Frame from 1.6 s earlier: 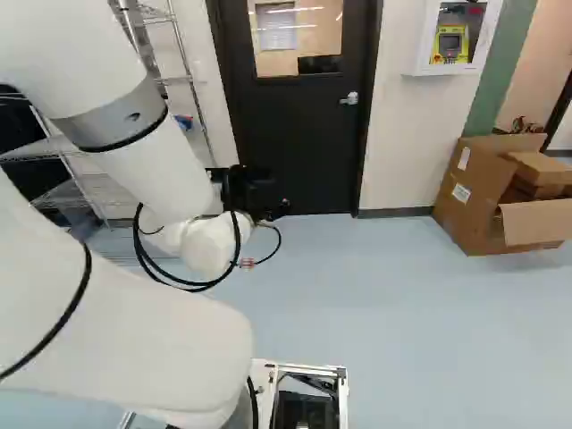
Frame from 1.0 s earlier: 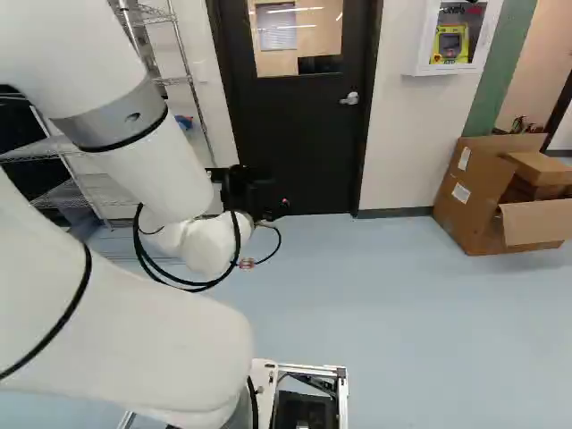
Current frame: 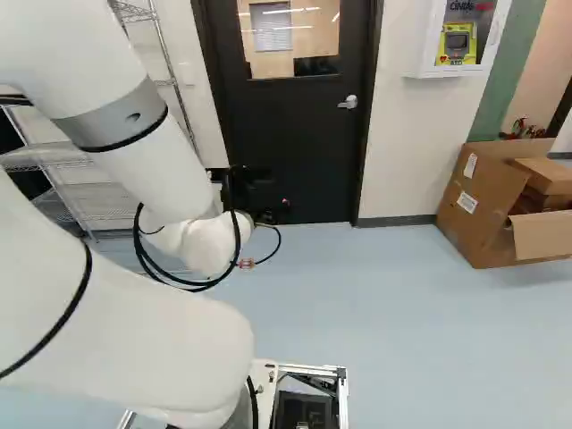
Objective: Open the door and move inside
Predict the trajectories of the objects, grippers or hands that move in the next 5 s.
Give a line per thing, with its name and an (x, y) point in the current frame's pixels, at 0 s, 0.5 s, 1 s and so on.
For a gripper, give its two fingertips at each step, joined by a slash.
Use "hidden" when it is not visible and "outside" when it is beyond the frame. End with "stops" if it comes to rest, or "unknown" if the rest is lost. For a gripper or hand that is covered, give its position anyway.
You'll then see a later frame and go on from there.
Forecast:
black door with window: (292, 105) (289, 108) (286, 111) (284, 113) (268, 117) (242, 120) (225, 124) (217, 127) (209, 130) (201, 134) (192, 137)

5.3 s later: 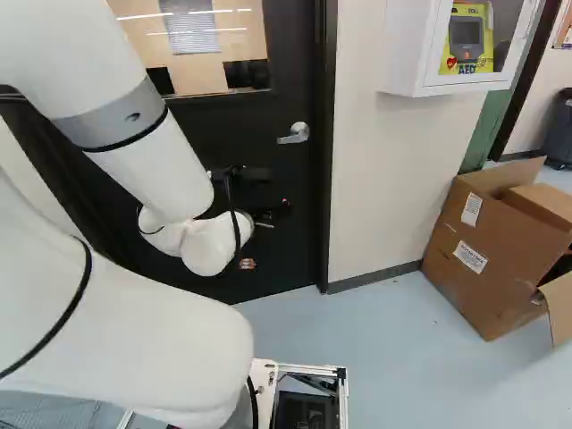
black robot gripper: (280, 200)/(287, 202) (280, 198)/(287, 199) (280, 186)/(287, 188) (278, 173)/(286, 174) (274, 159)/(281, 158) (270, 145)/(277, 142) (270, 134)/(277, 131) (272, 127)/(279, 125) (275, 124)/(282, 121) (280, 122)/(287, 119) (284, 121)/(291, 119)

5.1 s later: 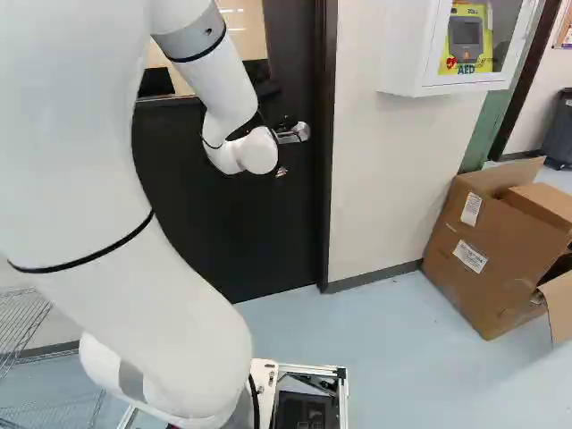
black robot gripper: (284, 121)/(291, 119) (289, 122)/(296, 121) (293, 131)/(300, 130) (294, 139)/(301, 138) (293, 147)/(299, 146) (293, 152)/(299, 151) (293, 153)/(299, 152) (293, 151)/(299, 150) (292, 148)/(299, 147) (292, 146)/(298, 145) (290, 144)/(297, 143)

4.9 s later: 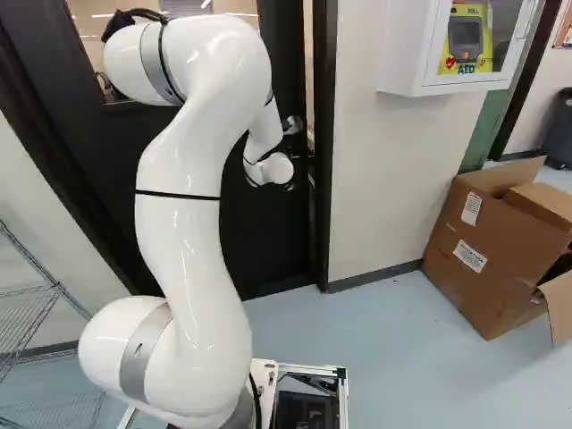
black door with window: (182, 135) (181, 134) (178, 132) (175, 131) stops
black robot gripper: (290, 144)/(297, 143) (290, 143)/(296, 142) (287, 144)/(292, 143) (284, 145)/(289, 144) (282, 146)/(287, 145) (282, 145)/(287, 144) (281, 143)/(286, 142) (279, 142)/(285, 141) (277, 143)/(283, 142) (275, 145)/(281, 145) (274, 149)/(280, 149)

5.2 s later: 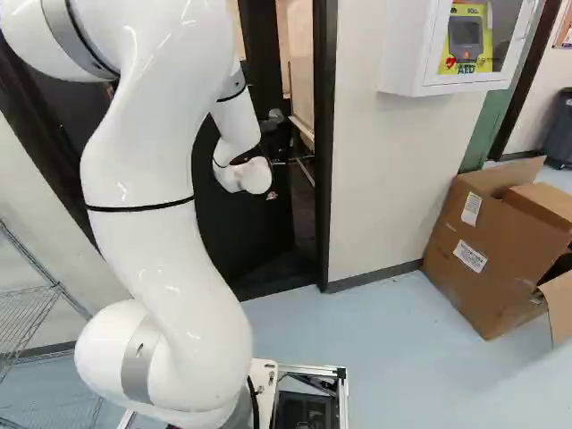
black door with window: (172, 130) (172, 130) (172, 130) (172, 130) (172, 130) (172, 130) (171, 131) (173, 136) (181, 141) (184, 146) (187, 150)
black robot gripper: (273, 150)/(280, 150) (274, 155)/(281, 156) (275, 160)/(282, 162) (276, 166)/(283, 168) (276, 170)/(283, 172) stops

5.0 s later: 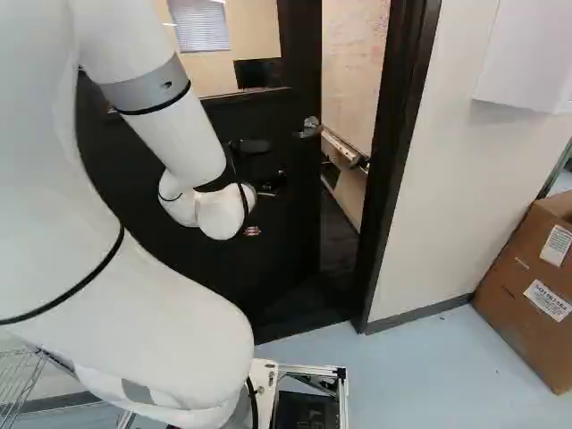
black door with window: (187, 150) (187, 150) (187, 150) (187, 150) (187, 150) (186, 150) (183, 148) (180, 147) (175, 145) (171, 143) (166, 142)
black robot gripper: (276, 172)/(283, 173) (278, 171)/(285, 173) (280, 171)/(287, 173) (283, 171)/(290, 173) (283, 169)/(290, 173) (278, 167)/(286, 170) (272, 165)/(279, 168) (265, 163)/(272, 166) (260, 161)/(267, 165) (255, 159)/(261, 163) (249, 158)/(256, 162)

